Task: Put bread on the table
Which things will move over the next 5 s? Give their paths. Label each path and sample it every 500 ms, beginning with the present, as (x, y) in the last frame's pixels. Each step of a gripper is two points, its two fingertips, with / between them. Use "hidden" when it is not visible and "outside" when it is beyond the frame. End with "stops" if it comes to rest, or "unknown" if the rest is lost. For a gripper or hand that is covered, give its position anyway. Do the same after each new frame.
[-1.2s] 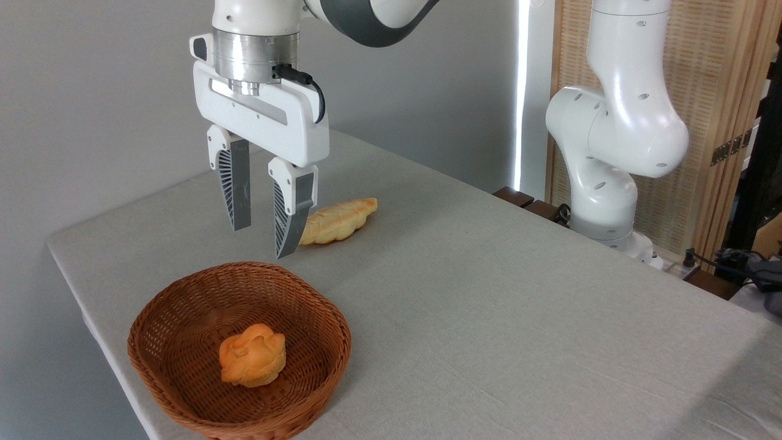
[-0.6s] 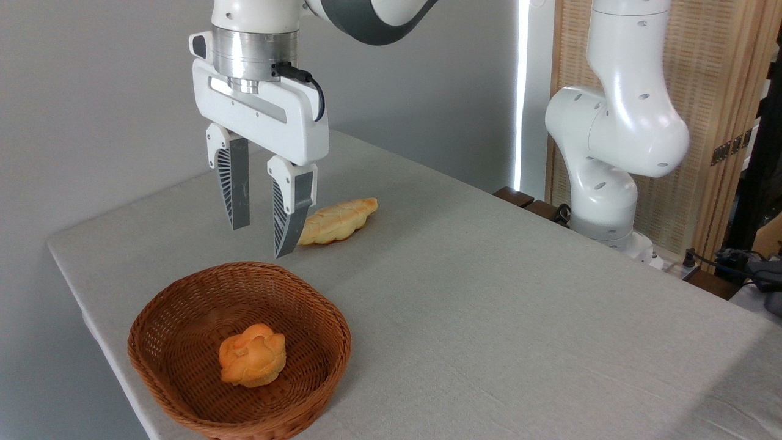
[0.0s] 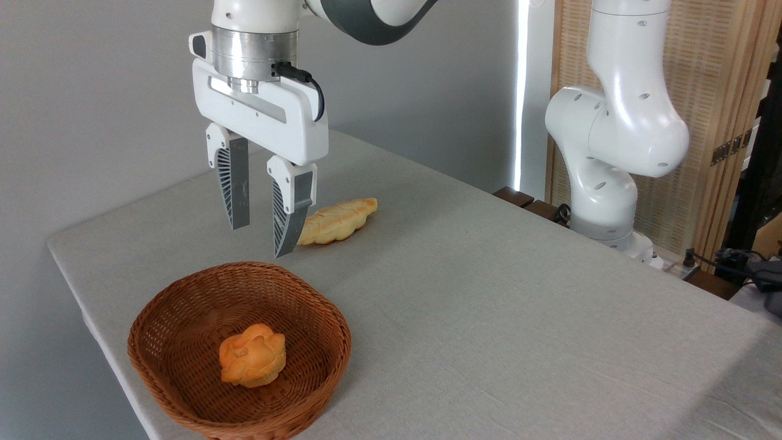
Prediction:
robot gripper: (241, 227)/(283, 255) (241, 228)/(283, 256) (215, 237)/(255, 268) (218, 268)/(256, 299) (229, 303)/(266, 334) (231, 319)/(267, 350) (232, 333)/(269, 365) (235, 342)/(270, 372) (237, 345)/(269, 373) (240, 347)/(267, 372) (229, 333)/(255, 358)

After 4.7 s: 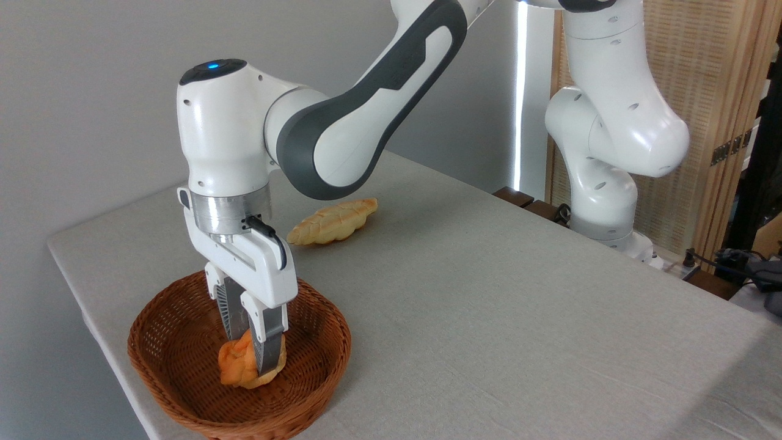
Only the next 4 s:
round orange bread roll: (252, 357) (236, 336) (264, 293) (329, 265) (364, 264) (368, 267) (373, 269) stops
robot gripper: (240, 347)/(266, 372) (222, 324)/(248, 348) (250, 281)/(280, 304) (314, 255)/(345, 275) (349, 257)/(379, 273) (347, 257)/(377, 275) (345, 257)/(374, 277) (333, 252)/(363, 274) (281, 230)/(313, 253)

